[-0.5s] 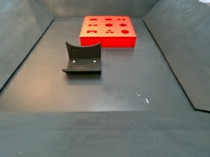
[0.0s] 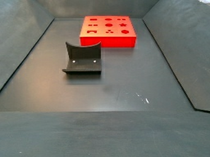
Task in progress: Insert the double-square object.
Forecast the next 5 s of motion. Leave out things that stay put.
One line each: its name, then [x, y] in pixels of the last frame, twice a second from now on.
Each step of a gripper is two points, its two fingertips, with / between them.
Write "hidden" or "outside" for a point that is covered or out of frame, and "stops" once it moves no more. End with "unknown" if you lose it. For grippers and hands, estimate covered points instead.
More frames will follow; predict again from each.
red double-square peg: hidden hidden hidden [97, 3] [91, 7] [89, 10] [90, 11] [92, 12] [91, 12] [89, 13] [94, 10]
robot gripper: outside outside outside outside outside [89, 6]/[89, 4] [90, 7]/[90, 5] [91, 8]/[91, 6] [90, 8]/[91, 7] [89, 10]/[89, 9] [93, 6]/[94, 5]

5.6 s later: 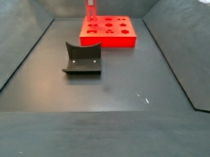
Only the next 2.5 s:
red double-square peg: [91, 9] [92, 11] [92, 12] [92, 13] [93, 14] [92, 17]
robot gripper: [91, 5]/[91, 4] [92, 7]/[92, 6] [92, 9]/[92, 7] [92, 10]/[92, 8] [93, 10]/[93, 9] [92, 15]/[92, 13]

